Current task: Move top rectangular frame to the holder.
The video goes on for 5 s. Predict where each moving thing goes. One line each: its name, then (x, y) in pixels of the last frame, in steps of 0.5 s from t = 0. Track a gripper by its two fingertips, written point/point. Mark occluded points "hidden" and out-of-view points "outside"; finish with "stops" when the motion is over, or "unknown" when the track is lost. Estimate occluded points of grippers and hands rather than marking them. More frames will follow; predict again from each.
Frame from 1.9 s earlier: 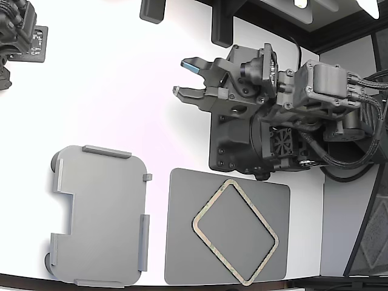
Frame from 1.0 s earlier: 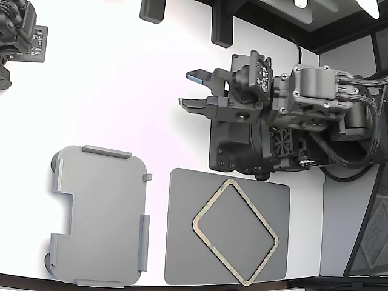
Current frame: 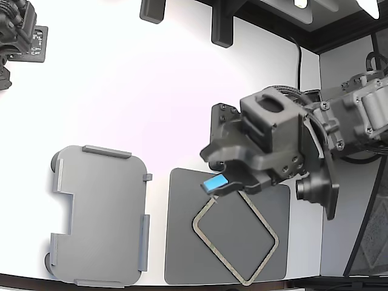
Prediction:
right gripper: (202, 186)/(201, 155) (205, 230)/(203, 231) (216, 264)/(211, 276) (234, 282)/(229, 289) (243, 284)/(238, 290) (238, 275)/(232, 283) (235, 272)/(229, 280) (234, 271)/(228, 278) (233, 270)/(227, 276) stops

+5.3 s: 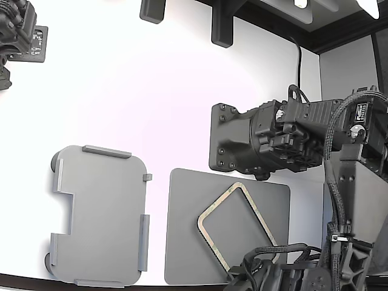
tan rectangular frame: (238, 238) (218, 254) (183, 284) (155, 290) (145, 289) (142, 290) (121, 282) (102, 263) (98, 224) (108, 225) (106, 218)
right gripper: (230, 275)/(228, 280) (212, 290)/(210, 290) outside outside (128, 290)/(125, 290) (125, 289)/(122, 285) (112, 252)/(109, 253) (106, 209)/(105, 218) (135, 186)/(132, 194) (143, 200)/(141, 204) (142, 194)/(140, 196)

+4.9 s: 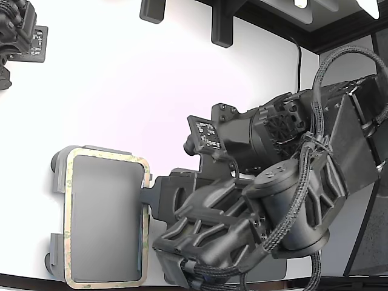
right gripper: (142, 194)/(141, 196) (140, 195)/(138, 197) (138, 196)/(135, 198) (139, 193)/(137, 195) (138, 193)/(136, 195) (138, 193)/(136, 196) (139, 195)/(132, 193) (133, 155)/(123, 150) (162, 38)/(149, 54) (192, 64)/(184, 92) (187, 69)/(180, 96)

